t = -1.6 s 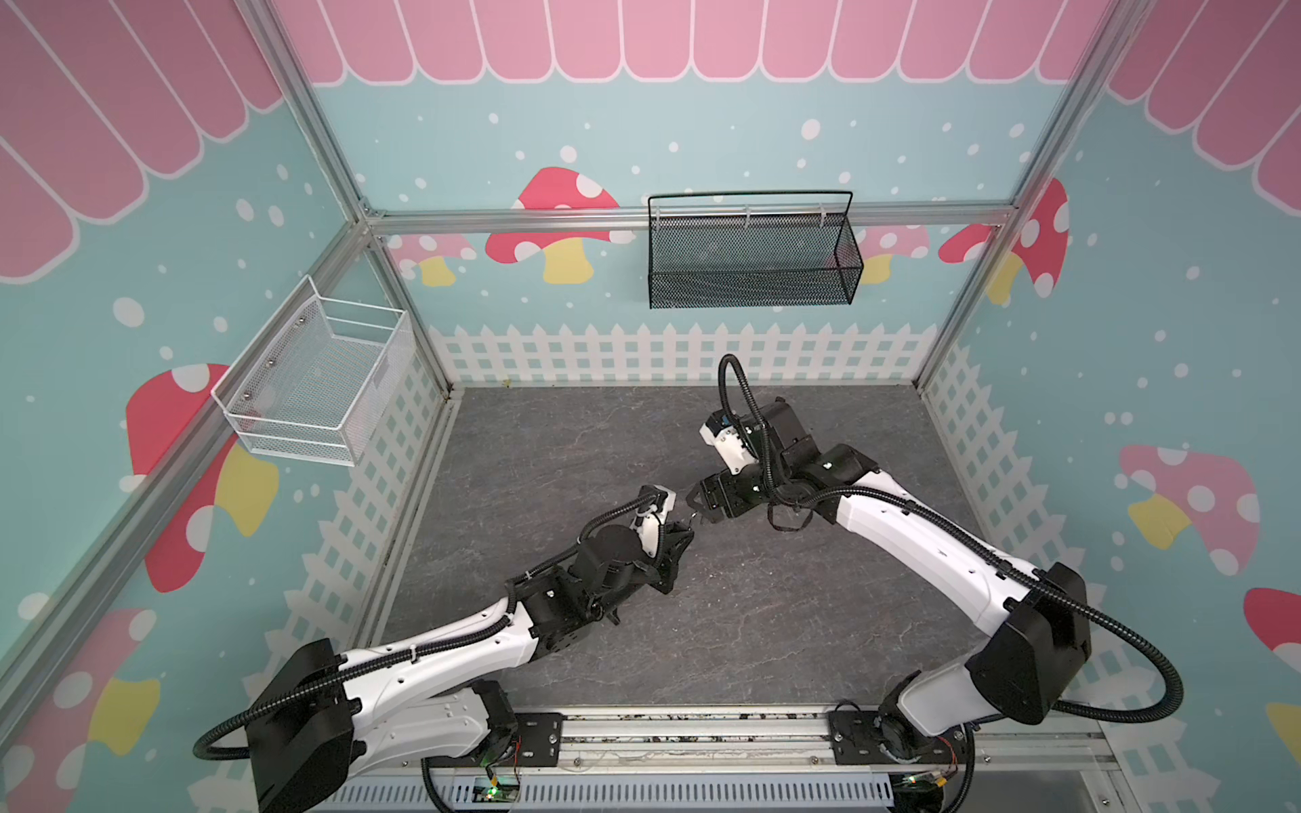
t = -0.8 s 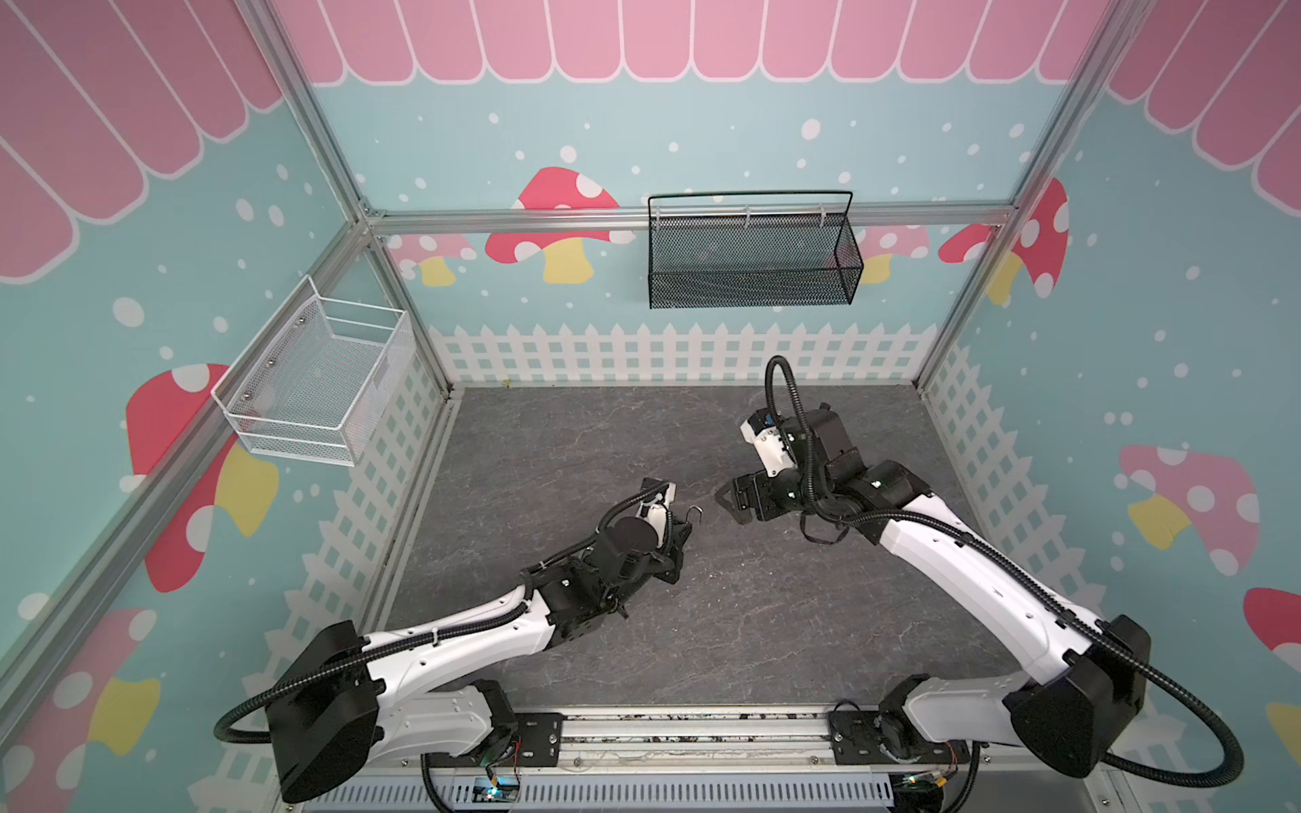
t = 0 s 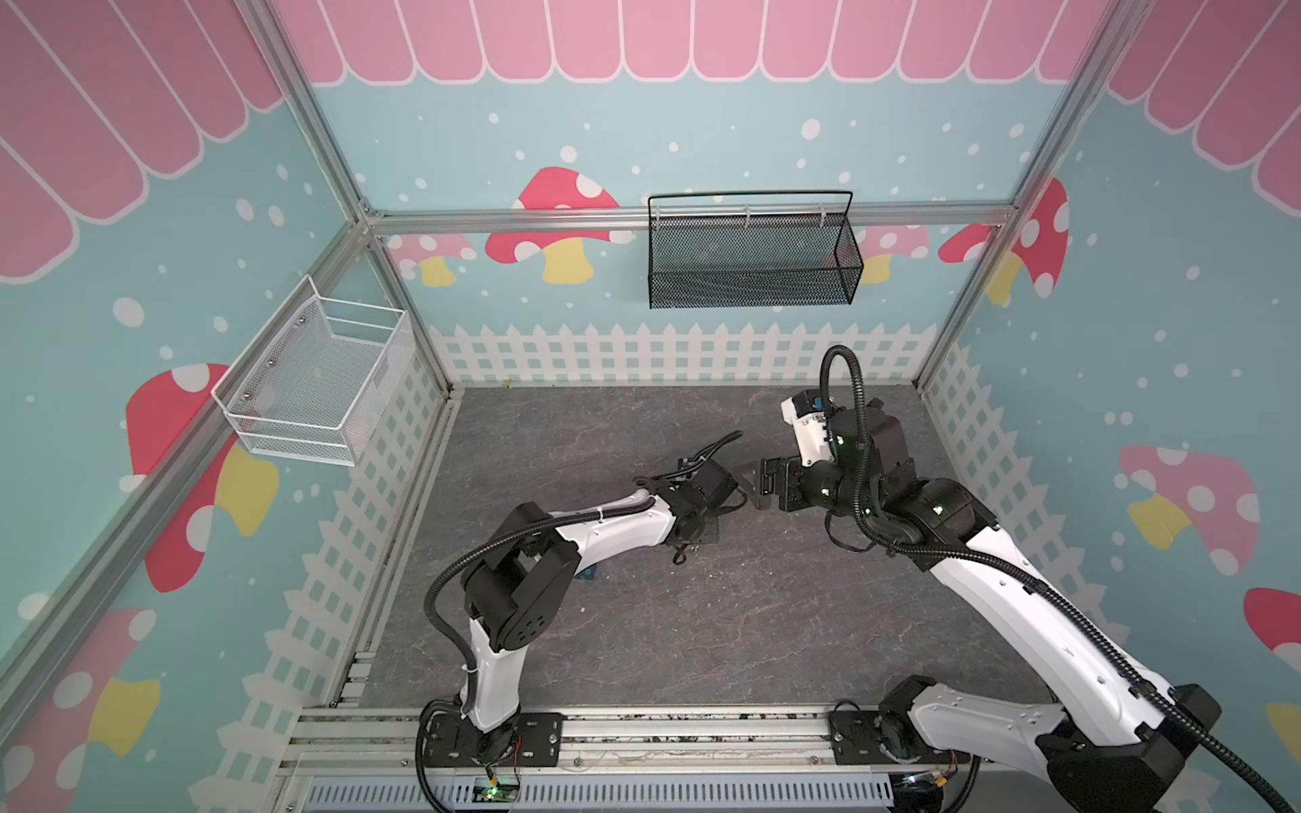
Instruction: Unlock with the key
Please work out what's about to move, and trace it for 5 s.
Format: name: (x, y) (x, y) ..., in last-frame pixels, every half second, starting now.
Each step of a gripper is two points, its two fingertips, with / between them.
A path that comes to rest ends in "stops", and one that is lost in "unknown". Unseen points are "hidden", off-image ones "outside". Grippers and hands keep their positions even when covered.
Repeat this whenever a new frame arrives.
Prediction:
robot's left gripper: (689, 527)/(700, 527) (682, 531)/(692, 531) (679, 532)/(698, 531) (663, 517)/(685, 512) (572, 531)/(594, 521) (498, 543)/(518, 526) (484, 548)/(503, 529) stops
robot's right gripper: (737, 468)/(782, 468) (725, 458)/(765, 456) (722, 453)/(760, 452) (723, 452)/(758, 450) (672, 494)/(708, 484) (600, 598)/(634, 581) (551, 607)/(581, 590) (543, 604)/(568, 586) (550, 600)/(569, 585) stops

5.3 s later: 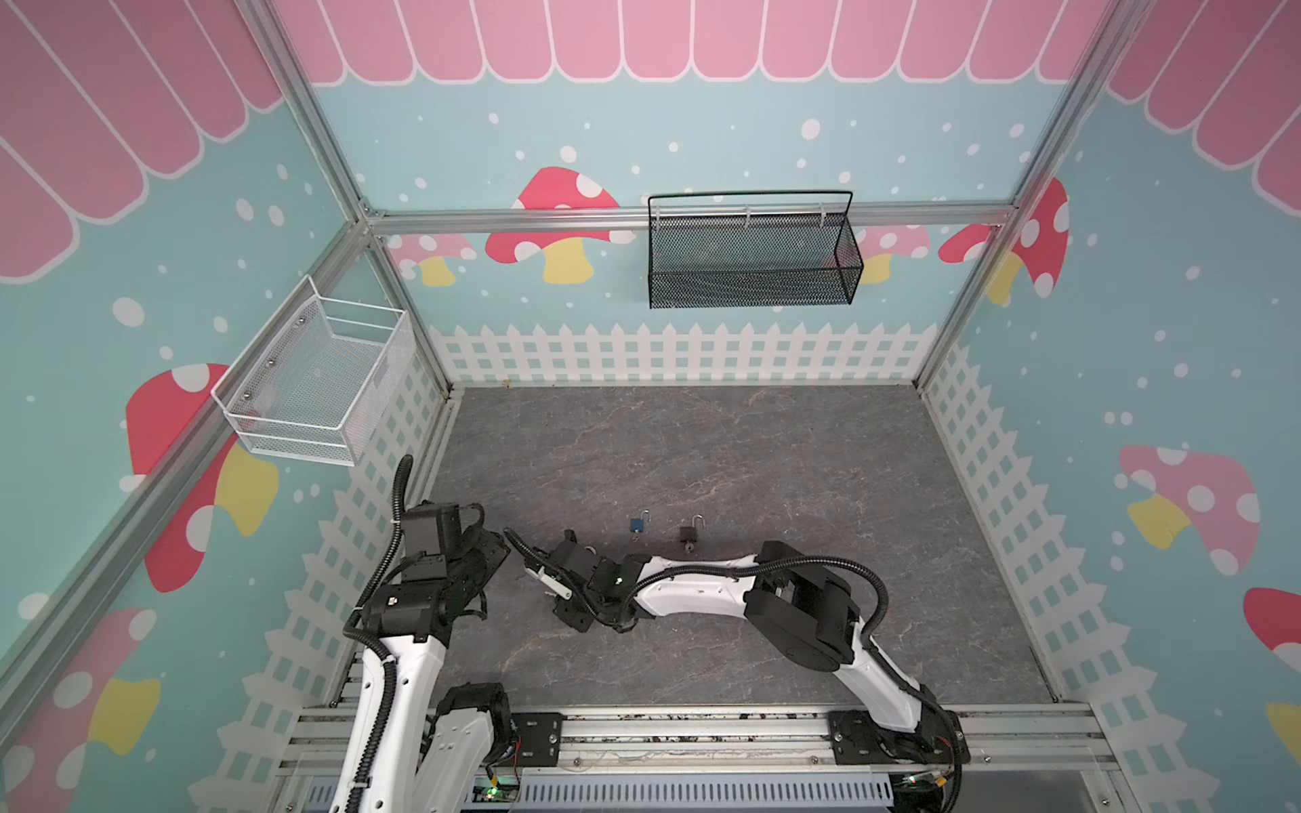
silver key: hidden hidden hidden hidden hidden hidden hidden (583, 573) (644, 515) (675, 501) (683, 495)
robot's left gripper: (483, 559)/(499, 538) (485, 563)/(500, 541) (489, 562)/(503, 541) (487, 561)/(501, 539) (484, 560)/(498, 537) (486, 563)/(499, 541) (490, 562)/(503, 539) (508, 555)/(520, 534) (588, 516)/(602, 504) (657, 507)/(670, 509) (664, 502)/(677, 504)
robot's right gripper: (558, 599)/(565, 592) (562, 599)/(565, 596) (560, 600)/(567, 591) (543, 589)/(553, 578) (549, 593)/(557, 585) (551, 589)/(553, 586) (558, 588)/(558, 588) (584, 552)/(584, 552) (655, 496)/(655, 496) (685, 485)/(685, 485) (689, 480)/(689, 480)

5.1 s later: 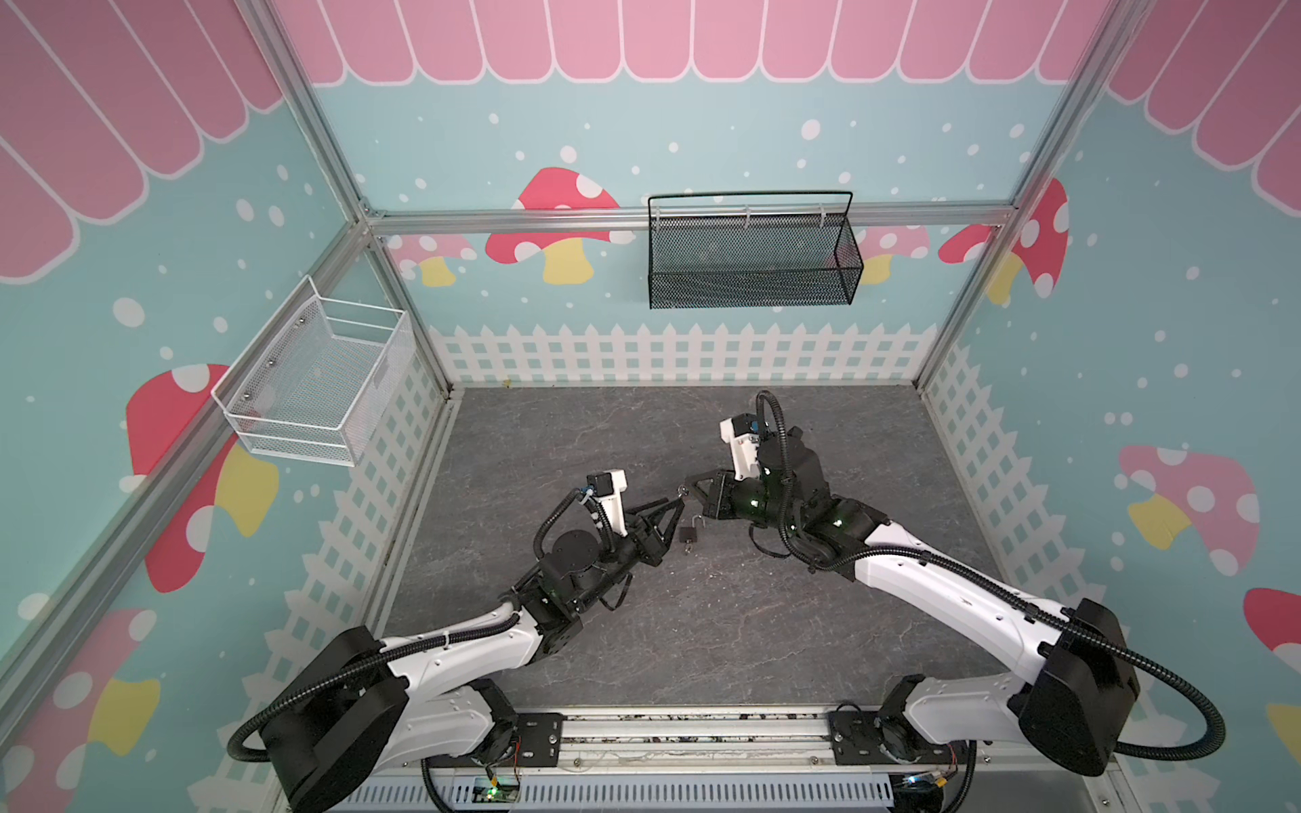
silver key: (683, 494) (685, 492) (685, 492) (685, 492) (685, 492) (685, 492) (685, 490) (693, 486) (712, 484) stops
robot's left gripper: (670, 501)/(682, 504) (680, 497)/(685, 498) (680, 499)/(687, 500) (685, 500)/(686, 500) (684, 499)/(685, 499) (685, 501)/(685, 501) (684, 500)/(684, 500) (692, 495)/(692, 495) (707, 495)/(708, 495) stops
robot's right gripper: (688, 480)/(688, 480) (689, 482)/(689, 482) (689, 479)/(689, 479) (690, 481)/(690, 481) (691, 480)/(691, 480) (691, 481)/(691, 481) (691, 472)/(704, 476) (704, 480)/(715, 477) (721, 491)/(723, 483) stops

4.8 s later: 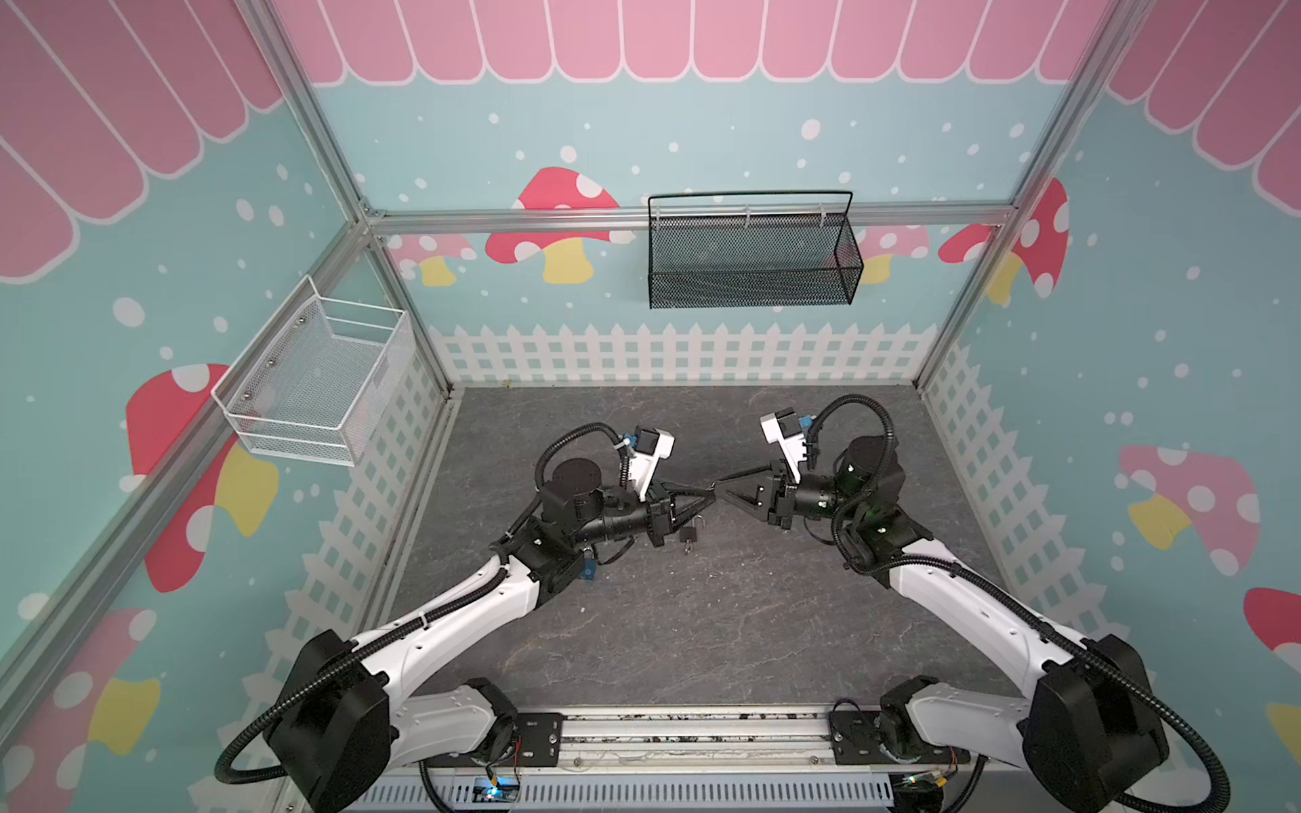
robot's left gripper: (714, 497)/(714, 497) (715, 495)/(716, 496) (690, 482)/(701, 489) (697, 471)/(705, 471) (697, 464)/(702, 463) (701, 464)/(702, 464) (698, 468)/(699, 468) stops

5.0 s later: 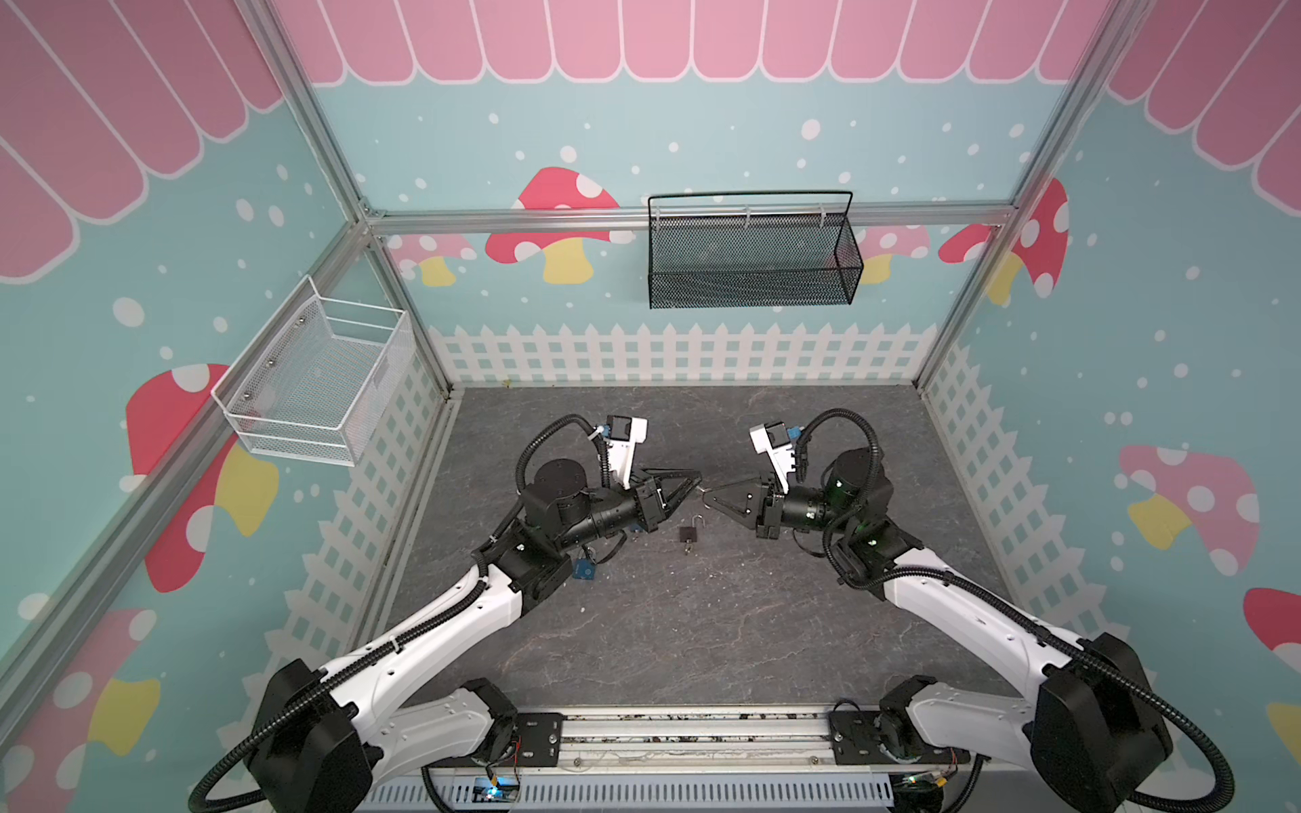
large blue padlock: (583, 565) hidden hidden hidden hidden hidden hidden hidden (638, 524) (653, 526) (667, 528)
silver key: (701, 488) (696, 516) (691, 544) (689, 555) (687, 555) (687, 555) (687, 555) (689, 556) (697, 556) (692, 557) (679, 555)
robot's left gripper: (695, 475)/(699, 477) (609, 507)/(630, 500) (571, 566)/(601, 557) (572, 569)/(602, 562) (577, 574)/(602, 567) (581, 568)/(601, 563) (584, 567)/(600, 564) (587, 559)/(602, 553) (610, 538)/(623, 528) (645, 535)/(656, 523) (655, 532)/(666, 519)
robot's right gripper: (708, 497)/(708, 497) (718, 514)/(718, 514) (699, 565)/(699, 565) (696, 561)/(696, 561) (696, 561)/(696, 561) (695, 561)/(695, 561) (695, 562)/(695, 562) (696, 563)/(696, 563) (707, 551)/(707, 551) (700, 566)/(701, 566) (686, 559)/(686, 559)

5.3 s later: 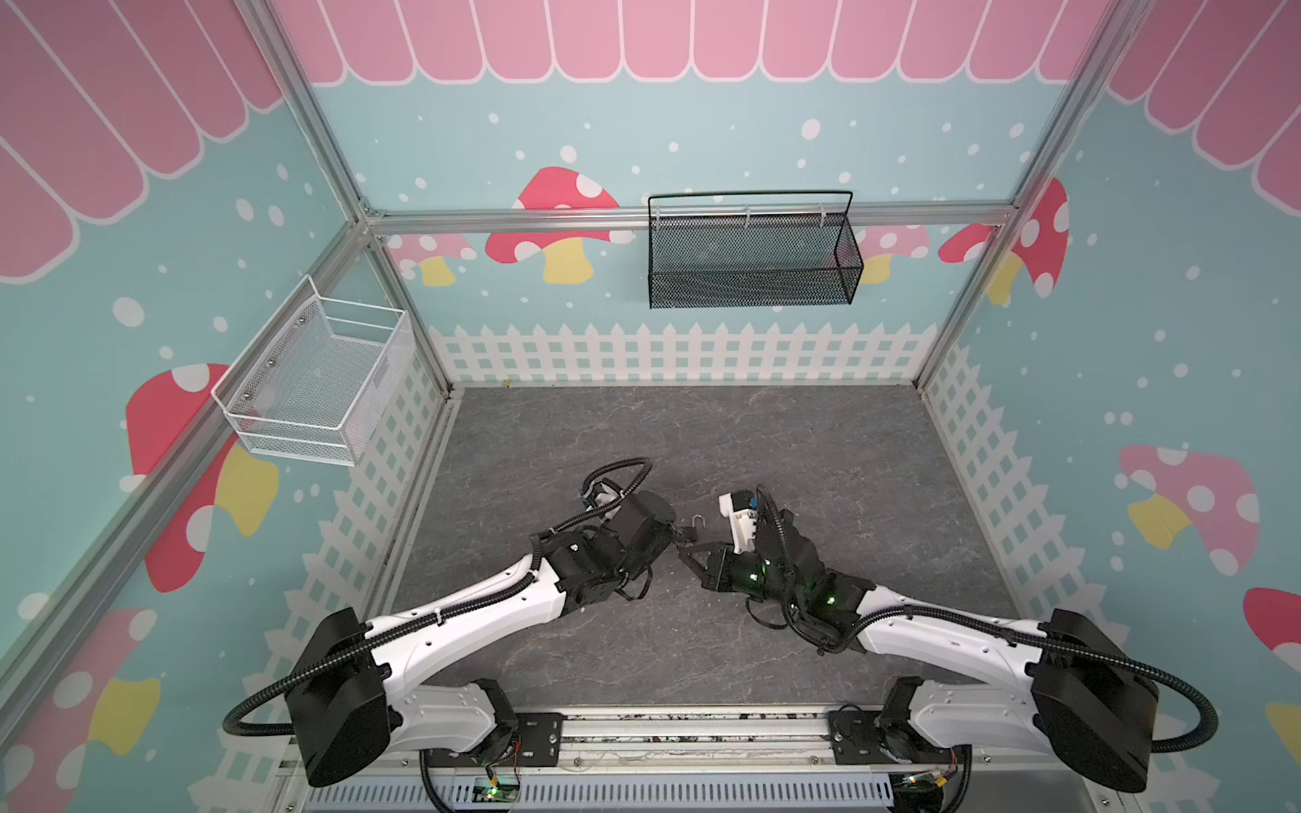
large blue padlock: (667, 528) (667, 528) (668, 524) (670, 517) (669, 513) (664, 512) (660, 513) (659, 514) (660, 511) (653, 500) (673, 512)
silver key: (673, 549) (671, 541) (672, 535) (675, 529) (676, 525) (673, 525) (670, 527) (670, 529) (675, 530) (699, 515) (713, 506)
robot's left gripper: (655, 530)/(666, 518) (655, 529)/(666, 517) (657, 527)/(668, 514) (669, 526)/(680, 513) (667, 522)/(677, 509) (665, 520)/(675, 508) (662, 519)/(670, 507) (665, 521)/(674, 509) (662, 517)/(672, 506) (646, 501)/(662, 499) (679, 512)/(695, 520)
robot's right gripper: (679, 552)/(679, 552) (677, 547)/(677, 548) (677, 544)/(678, 544) (683, 532)/(683, 532) (678, 529)/(678, 529) (675, 528)/(675, 528) (672, 530)/(672, 530) (676, 533)/(676, 533) (675, 531)/(677, 534) (701, 515)/(718, 516) (687, 493)/(719, 488)

